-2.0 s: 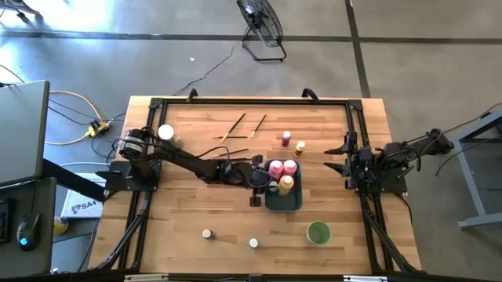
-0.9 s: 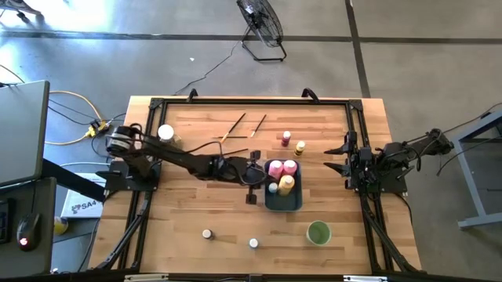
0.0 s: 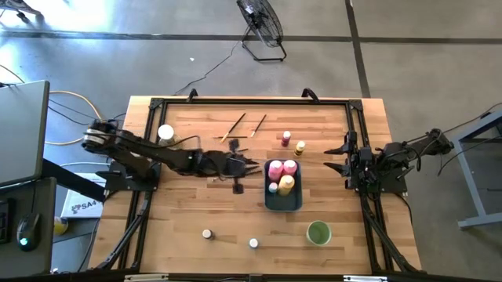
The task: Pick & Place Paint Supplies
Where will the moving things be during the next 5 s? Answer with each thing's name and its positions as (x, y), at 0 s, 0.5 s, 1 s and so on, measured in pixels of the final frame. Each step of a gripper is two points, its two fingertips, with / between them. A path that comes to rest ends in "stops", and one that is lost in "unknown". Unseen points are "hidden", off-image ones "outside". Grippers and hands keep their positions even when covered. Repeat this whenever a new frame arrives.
robot's left gripper: (258, 163)/(258, 165) (235, 157)/(235, 159) (223, 155)/(223, 157) (219, 152)/(220, 154) (216, 142)/(217, 144) (219, 150)/(219, 152) (217, 142)/(218, 144) (210, 135)/(211, 136) (214, 128)/(215, 129) (214, 133)/(216, 135) (216, 134)/(220, 138)

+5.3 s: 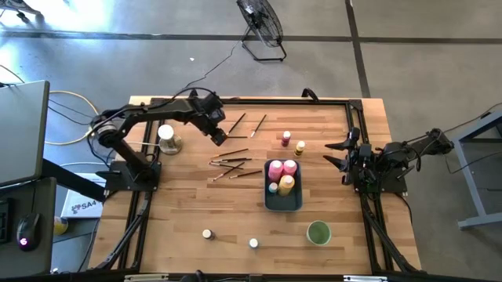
robot's left gripper: (218, 135)/(223, 139) (219, 137)/(224, 141) (220, 137)/(225, 141) (221, 137)/(226, 141) (221, 138)/(226, 142) (221, 140)/(226, 144) (220, 139)/(224, 142) (222, 140)/(222, 141) (222, 142)/(222, 142) (225, 140)/(225, 140) (210, 142)/(210, 142)

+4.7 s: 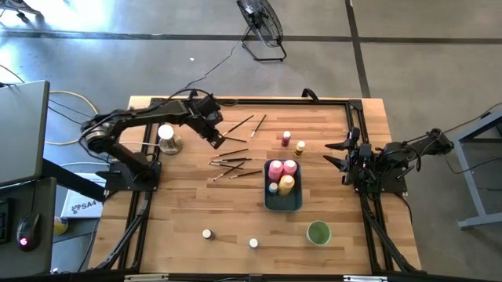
large paintbrush with black handle: (237, 126) (236, 131) (238, 138) (246, 144) (249, 147) (249, 148) (249, 149) (249, 149) (249, 148) (252, 144) (264, 136)
robot's left gripper: (217, 140)/(217, 140) (213, 144)/(213, 144) (214, 152)/(214, 152) (222, 156)/(222, 156) (225, 159)/(225, 159) (225, 160)/(225, 160) (226, 160)/(226, 160) (226, 161)/(226, 161) (226, 161)/(226, 161) (224, 166)/(225, 167) (220, 167)/(220, 167)
robot's right gripper: (324, 155)/(325, 146) (324, 159)/(324, 150) (319, 162)/(320, 152) (287, 161)/(291, 151) (268, 160)/(271, 150) (258, 152)/(260, 143) (258, 148)/(260, 141) (259, 146)/(260, 143) (260, 145)/(260, 144) (261, 143)/(261, 142) (272, 135)/(272, 134)

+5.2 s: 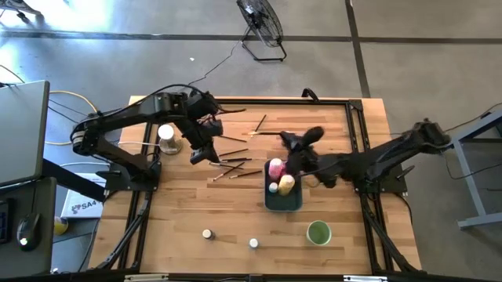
large paintbrush with black handle: (268, 133) (299, 158) (294, 168) (294, 172) (294, 174) stops
robot's left gripper: (218, 161)/(218, 161) (247, 145)/(247, 145) (256, 167)/(256, 167) (278, 164)/(277, 167) (286, 164)/(281, 175) (288, 165)/(285, 176) (292, 167)/(289, 177) (291, 172)/(291, 173) stops
robot's right gripper: (282, 134)/(282, 133) (304, 162)/(304, 161) (304, 174)/(304, 173) (302, 179)/(302, 178) (301, 180)/(301, 179) (298, 177)/(298, 177) (298, 178)/(298, 177) (298, 177)/(298, 177) (298, 178)/(298, 176) (301, 179)/(302, 170) (293, 175)/(293, 166)

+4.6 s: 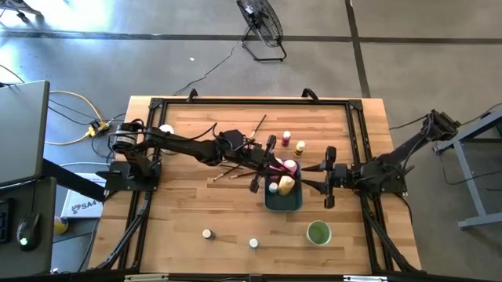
large paintbrush with black handle: (291, 173) (290, 174) (289, 174) (289, 173) (289, 173) (293, 168) (311, 168) (315, 184) (319, 199) (323, 213) (324, 220)
robot's left gripper: (291, 174)/(290, 175) (291, 175)/(290, 175) (291, 172)/(291, 173) (291, 172)/(291, 173) (292, 168)/(290, 176) (282, 159)/(280, 168) (275, 158)/(273, 166) (267, 153)/(265, 161) (259, 151)/(258, 159) stops
robot's right gripper: (301, 179)/(301, 170) (290, 177)/(290, 168) (285, 177)/(285, 169) (285, 174)/(285, 173) (285, 174)/(285, 173) (291, 168)/(291, 166) (308, 168)/(308, 166) (320, 181)/(320, 180) (320, 198)/(320, 197) (320, 209)/(320, 208) (319, 214)/(319, 213)

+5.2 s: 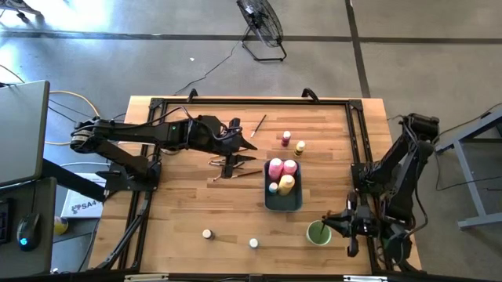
large paintbrush with black handle: (324, 223) (322, 226) (321, 228) (320, 230) (314, 230) stops
robot's left gripper: (257, 150)/(256, 159) (257, 150)/(256, 159) (258, 150)/(256, 159) (258, 150)/(256, 159) (258, 150)/(256, 159) (258, 150)/(257, 158) (258, 150)/(256, 159) (256, 149)/(255, 157) (247, 153)/(245, 161) (210, 149)/(209, 158) (198, 155)/(196, 163)
robot's right gripper: (323, 220)/(323, 219) (321, 221)/(321, 220) (319, 223)/(319, 222) (319, 228)/(319, 226) (318, 228)/(319, 221) (323, 225)/(323, 217) (332, 212)/(331, 204) (333, 210)/(332, 201) (333, 209)/(332, 201) (316, 188)/(317, 180) (296, 170)/(298, 163)

